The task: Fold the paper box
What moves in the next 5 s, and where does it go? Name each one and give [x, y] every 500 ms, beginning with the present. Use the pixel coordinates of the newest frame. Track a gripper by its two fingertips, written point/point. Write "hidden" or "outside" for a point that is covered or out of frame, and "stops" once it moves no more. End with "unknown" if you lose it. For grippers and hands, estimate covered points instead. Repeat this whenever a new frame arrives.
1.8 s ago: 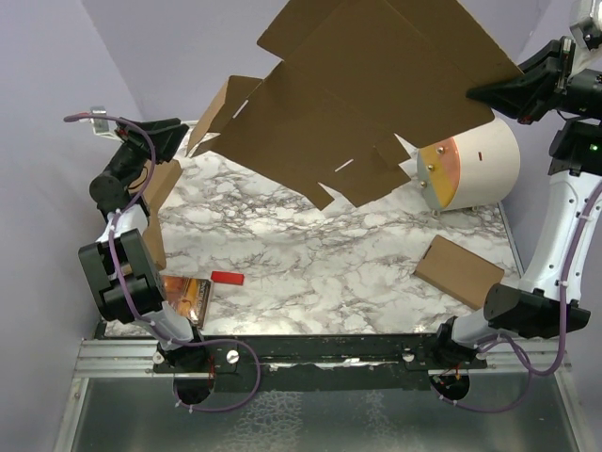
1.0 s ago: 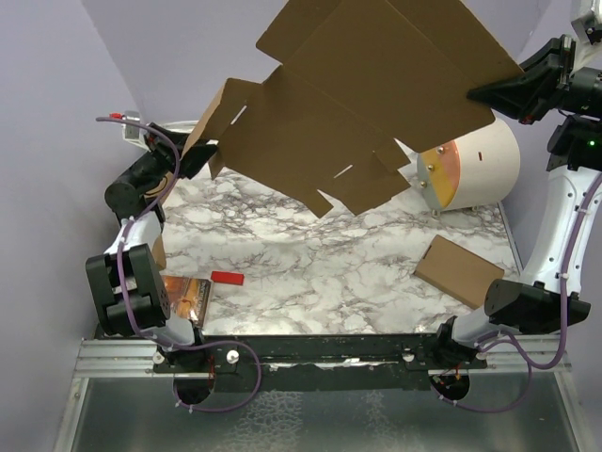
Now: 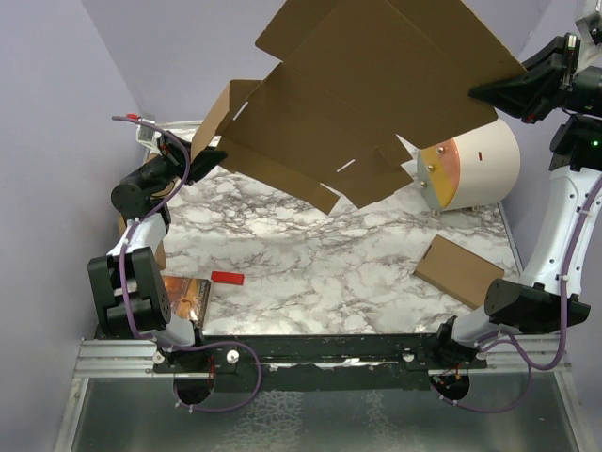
large brown cardboard box with flaps: [354, 94] [354, 94] [353, 90] [374, 79] [410, 75] [396, 74] [385, 67] [377, 61] [376, 60] [380, 59] [383, 58]
robot's left gripper: [223, 148]/[224, 150] [221, 147]/[222, 150] [198, 173]/[205, 177] [219, 190]/[235, 196] [278, 230]/[292, 237] [303, 221]/[319, 232] [301, 217]/[314, 222] [287, 183]/[300, 185] [286, 165]/[300, 169] [282, 155]/[297, 160] [277, 148]/[292, 150]
robot's right gripper: [470, 89]/[471, 86] [470, 89]/[470, 86] [467, 89]/[467, 87] [465, 91]/[466, 90] [462, 102]/[462, 101] [463, 95]/[464, 95] [469, 90]/[469, 89] [473, 87]/[474, 86] stops

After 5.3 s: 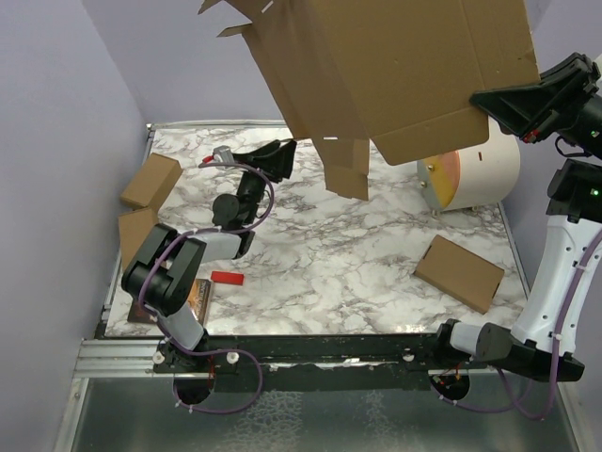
large brown cardboard box with flaps: [384, 56] [388, 55] [393, 54] [399, 53] [396, 58] [373, 80] [366, 102] [359, 124] [356, 133] [346, 144] [336, 158]
robot's left gripper: [277, 139]/[292, 140] [281, 134]/[294, 133] [292, 128]/[301, 127] [305, 120]/[310, 121] [301, 131]/[306, 131] [249, 162]/[255, 162] [213, 137]/[236, 147] [221, 127]/[246, 141] [239, 123]/[240, 124] [248, 138]/[248, 138] [254, 155]/[254, 156]
robot's right gripper: [474, 92]/[474, 90] [474, 92]/[474, 91] [474, 92]/[474, 91] [474, 93]/[474, 92] [472, 93]/[473, 92] [461, 109]/[462, 108] [448, 142]/[449, 141] [446, 148]/[447, 146] [445, 148]/[446, 147] [433, 159]/[433, 158] [404, 168]/[404, 168]

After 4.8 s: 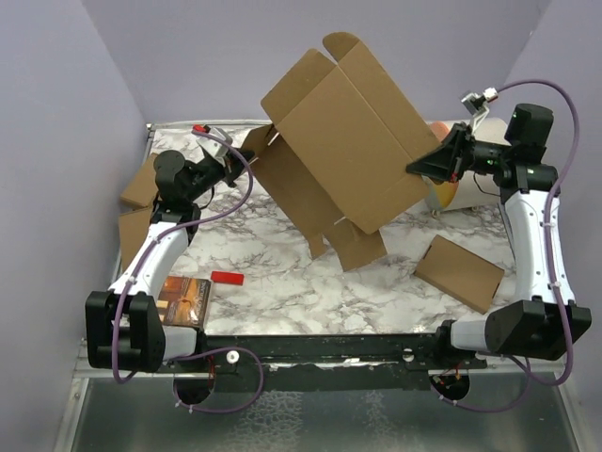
large brown cardboard box with flaps: [337, 156] [338, 152] [342, 165] [343, 181] [342, 189] [343, 195] [343, 194] [344, 192] stops
robot's left gripper: [254, 151]/[254, 151] [254, 161]/[255, 162] [276, 198]/[276, 199] [270, 214]/[270, 214] [258, 218]/[266, 221] [246, 218]/[265, 222] [211, 192]/[222, 191] [240, 189]/[246, 190] [262, 194]/[269, 200] [267, 200]/[278, 211] [275, 201]/[286, 215]
robot's right gripper: [407, 166]/[407, 165] [409, 154]/[410, 153] [415, 134]/[415, 132] [407, 149]/[408, 148] [404, 171]/[404, 169] [404, 180]/[404, 179] [403, 177]/[404, 175] stops

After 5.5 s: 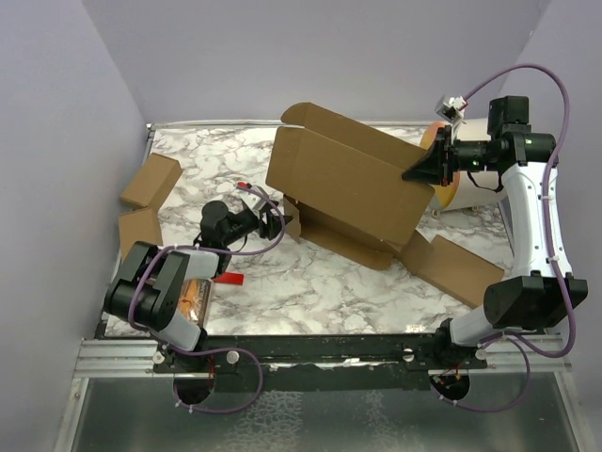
large brown cardboard box with flaps: [348, 190] [349, 189] [350, 188] [351, 186] [352, 185] [350, 184] [345, 190] [341, 210] [339, 226] stops
robot's left gripper: [280, 203]/[292, 216] [285, 199]/[295, 209] [291, 197]/[295, 200] [290, 192]/[299, 198] [296, 190]/[298, 191] [296, 191]/[296, 191] [284, 204]/[284, 204] [273, 223]/[273, 223] [276, 233]/[278, 234] [273, 237]/[278, 239] [271, 243]/[276, 245]
robot's right gripper: [403, 174]/[404, 173] [403, 174]/[403, 173] [402, 174]/[403, 173] [402, 172]/[403, 171] [402, 171]/[403, 170] [403, 168]/[403, 167] [402, 155]/[403, 154] [392, 175]/[393, 174] [390, 182]/[390, 181] stops

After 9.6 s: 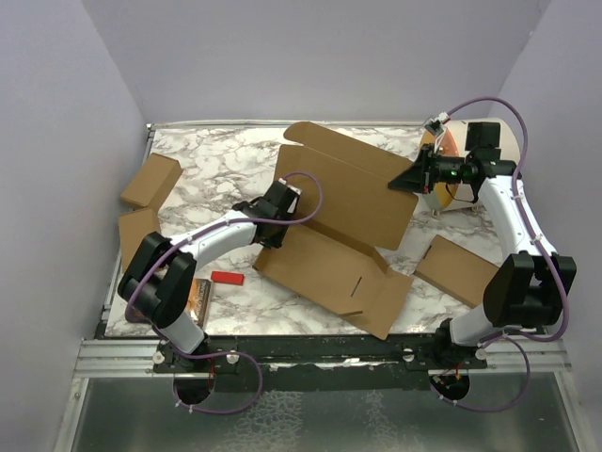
large brown cardboard box with flaps: [340, 231] [338, 226] [336, 219] [333, 212] [330, 208] [328, 210] [326, 211] [316, 203] [309, 208] stops
robot's left gripper: [268, 238]/[275, 241] [264, 218]/[282, 224] [242, 161]/[257, 165] [261, 141]/[265, 152] [269, 143]/[272, 159] [277, 154]/[277, 155] [275, 160]/[275, 161] [256, 164]/[256, 164] [249, 180]/[250, 180] [249, 184]/[250, 184] [250, 186]/[250, 186]
robot's right gripper: [389, 184]/[389, 183] [389, 183]/[390, 183] [390, 170]/[390, 170] [388, 164]/[388, 163] [380, 164]/[380, 162] [377, 165]/[377, 164] [377, 171]/[378, 159] [387, 195]/[399, 170] [386, 213]/[401, 202] [384, 220]/[399, 208] [384, 229]/[399, 212]

